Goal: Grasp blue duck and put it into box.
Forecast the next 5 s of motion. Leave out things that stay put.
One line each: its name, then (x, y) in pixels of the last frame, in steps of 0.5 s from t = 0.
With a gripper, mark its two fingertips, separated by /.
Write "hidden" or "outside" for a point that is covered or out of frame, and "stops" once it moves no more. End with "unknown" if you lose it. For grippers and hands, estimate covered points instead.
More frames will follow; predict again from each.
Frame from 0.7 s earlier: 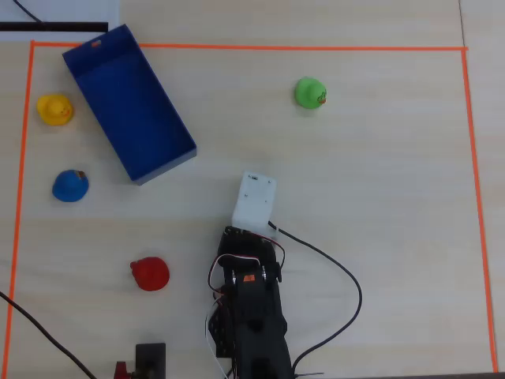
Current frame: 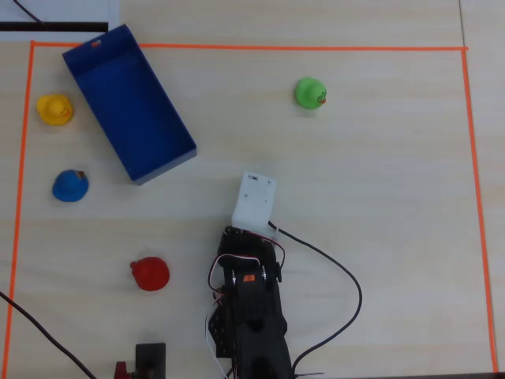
blue rubber duck: (70, 186) (70, 186) (70, 186) (70, 186) (70, 186) hidden hidden hidden hidden hidden (77, 169)
black robot gripper: (243, 242)/(249, 243) (243, 242)/(249, 243) (243, 242)/(249, 243) (243, 242)/(249, 244) (243, 243)/(249, 244) (163, 223)/(185, 219) (83, 203)/(120, 194) (33, 191)/(80, 180) (29, 190)/(77, 181) (39, 183)/(80, 176) (69, 172)/(85, 164)

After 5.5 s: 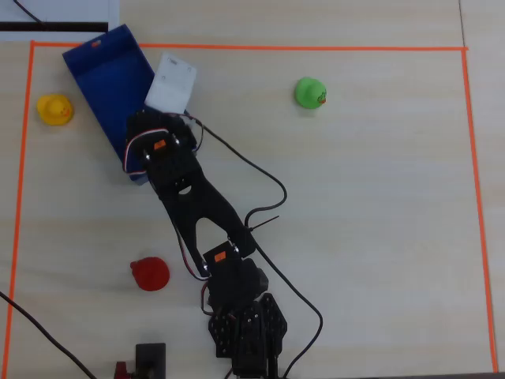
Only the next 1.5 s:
black robot gripper: (142, 125)/(159, 126) (169, 100)/(199, 121) (244, 157)/(259, 174) (249, 242)/(256, 243)

